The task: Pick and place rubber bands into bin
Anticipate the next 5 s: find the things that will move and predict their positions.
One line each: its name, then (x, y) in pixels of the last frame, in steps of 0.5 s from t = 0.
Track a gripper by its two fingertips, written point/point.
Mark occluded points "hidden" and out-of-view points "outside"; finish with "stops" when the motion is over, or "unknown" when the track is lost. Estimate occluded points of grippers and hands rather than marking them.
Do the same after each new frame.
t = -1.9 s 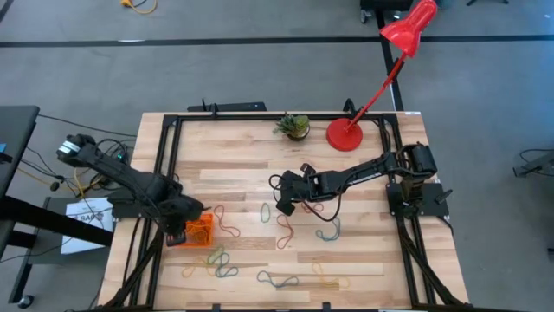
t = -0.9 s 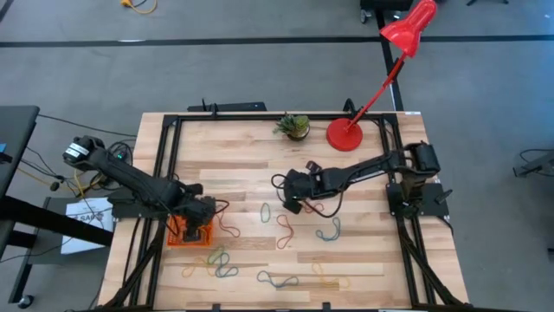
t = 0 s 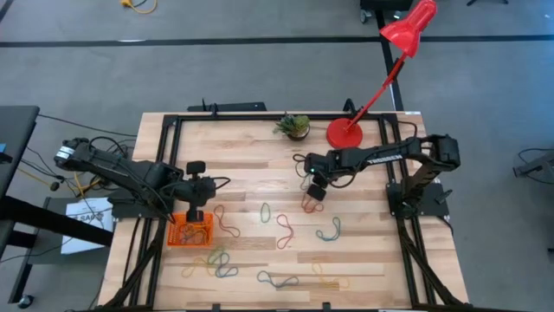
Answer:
grey rubber band: (305, 182) hidden hidden hidden (257, 209) (260, 205) (264, 201) hidden hidden hidden hidden
robot's left gripper: (212, 192)/(212, 197) (213, 193)/(213, 198) (215, 186)/(215, 190) (245, 189)/(245, 194) (260, 195)/(261, 205) (264, 195)/(265, 199) (250, 197)/(250, 197) (183, 214)/(183, 214) (187, 220)/(188, 222) (202, 225)/(202, 231) (222, 248)/(219, 254)
robot's right gripper: (316, 179)/(317, 176) (316, 180)/(317, 178) (305, 178)/(305, 178) (267, 195)/(267, 195) (261, 198)/(261, 198) (263, 197)/(263, 197) (267, 200)/(268, 195) stops

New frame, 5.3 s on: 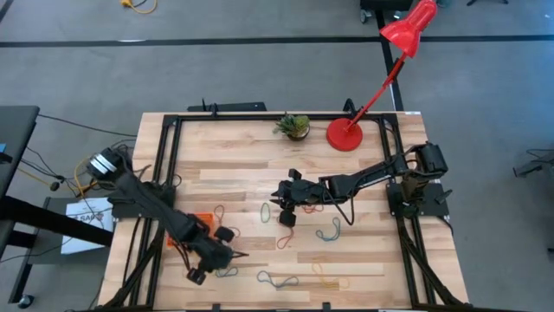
robot's left gripper: (222, 265)/(219, 270) (222, 269)/(219, 273) (223, 272)/(221, 274) (213, 261)/(213, 261) (191, 228)/(191, 228) (176, 230)/(176, 230) (188, 226)/(188, 228) (216, 256)/(215, 261) (212, 266)/(211, 270) (211, 265)/(211, 266) (221, 255)/(221, 255)

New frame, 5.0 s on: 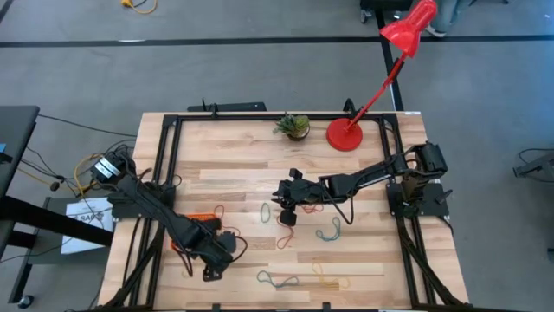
robot's left gripper: (221, 255)/(221, 255) (224, 252)/(223, 253) (228, 244)/(225, 249) (224, 245)/(220, 250) (225, 249)/(225, 249) (207, 230)/(207, 230) (195, 224)/(195, 224) (196, 224)/(196, 225) (200, 231)/(199, 238) (210, 268)/(208, 273) (209, 266)/(207, 271)

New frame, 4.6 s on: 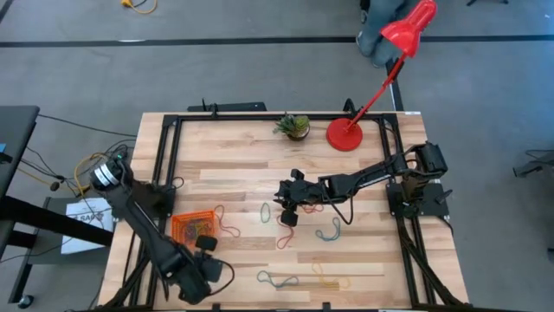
robot's left gripper: (210, 268)/(208, 274) (209, 265)/(207, 270) (209, 263)/(208, 268) (210, 258)/(208, 263) (212, 271)/(212, 272) (202, 253)/(202, 253) (188, 229)/(188, 229) (189, 222)/(189, 224) (206, 211)/(207, 217) (203, 168)/(206, 175) (224, 177)/(226, 183)
robot's right gripper: (274, 201)/(275, 196) (274, 199)/(275, 194) (274, 195)/(275, 191) (274, 195)/(275, 191) (274, 195)/(275, 191) (274, 195)/(275, 191) (274, 195)/(275, 191) (274, 195)/(275, 191) (279, 200)/(279, 196) (314, 208)/(315, 204) (308, 210)/(310, 206)

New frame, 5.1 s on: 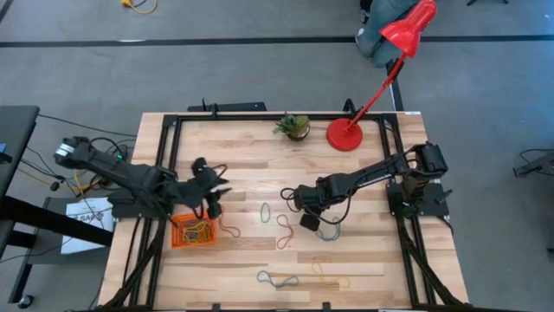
robot's left gripper: (230, 182)/(232, 188) (244, 183)/(246, 189) (262, 197)/(263, 202) (264, 200)/(265, 206) (265, 201)/(266, 207) (269, 208)/(268, 215) (269, 212)/(268, 218) (265, 220)/(264, 223) (265, 214)/(264, 216) (263, 207)/(262, 215) (267, 214)/(265, 223)
robot's right gripper: (309, 210)/(310, 206) (309, 210)/(311, 206) (308, 215)/(309, 211) (307, 213)/(308, 210) (288, 208)/(288, 208) (270, 213)/(270, 213) (267, 217)/(267, 217) stops

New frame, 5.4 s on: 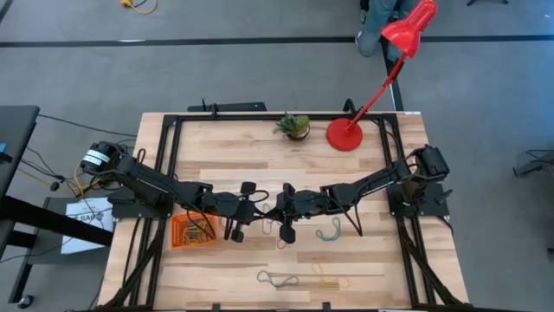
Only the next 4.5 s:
red rubber band: (267, 224) (261, 220) hidden hidden hidden hidden (190, 230) (190, 230) hidden hidden
robot's left gripper: (266, 217)/(266, 218) (262, 214)/(262, 214) (202, 219)/(202, 219) (188, 225)/(189, 226) (218, 221)/(219, 227) (233, 229)/(232, 235) (236, 235)/(235, 240) (230, 240)/(230, 240) (204, 217)/(204, 217) (185, 228)/(185, 228)

